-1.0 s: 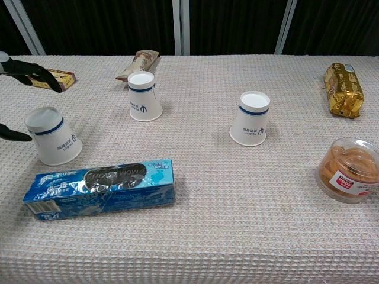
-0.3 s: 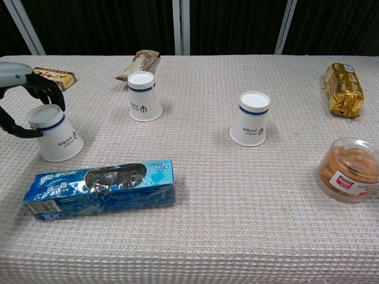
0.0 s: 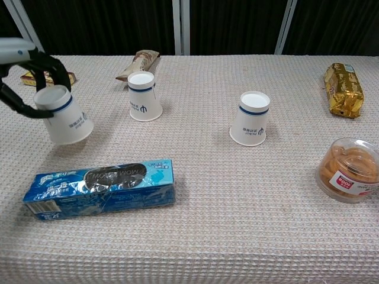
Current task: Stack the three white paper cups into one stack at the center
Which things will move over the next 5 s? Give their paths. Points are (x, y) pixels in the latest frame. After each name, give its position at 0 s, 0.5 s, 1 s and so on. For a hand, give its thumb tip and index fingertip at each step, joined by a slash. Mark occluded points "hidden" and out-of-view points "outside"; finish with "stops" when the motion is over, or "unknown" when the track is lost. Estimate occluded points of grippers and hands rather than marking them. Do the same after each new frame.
white paper cup: (64, 116) (126, 58) (144, 59) (141, 64) (145, 88) (147, 93) stops
white paper cup: (250, 119) (250, 119) (250, 119) (250, 119) (250, 119) (250, 119) (250, 119) (250, 117) (241, 88) (172, 45) (142, 56)
left robot hand: (53, 115)/(70, 90) (116, 57)/(124, 22) (139, 57)/(148, 26) (137, 62)/(146, 32) (140, 85)/(151, 61) (135, 88)/(157, 49) (48, 79)/(73, 27) (0, 74)/(24, 34) outside outside outside
right robot hand: outside outside outside outside outside (378, 118)/(351, 64) (297, 122)/(260, 70) (260, 119)/(231, 85) (249, 85)/(229, 65) (176, 41)/(159, 19) (141, 54)/(125, 32)

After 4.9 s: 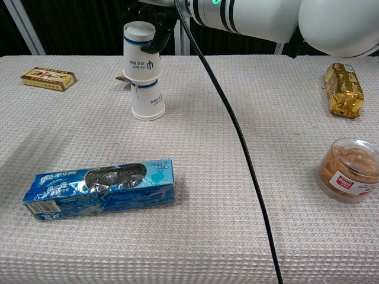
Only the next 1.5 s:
white paper cup: (142, 52) (142, 69) (146, 89) (146, 89)
right robot hand: (142, 49)/(125, 27) (140, 66)/(124, 46) (155, 98)/(129, 66) (288, 51)/(256, 1)

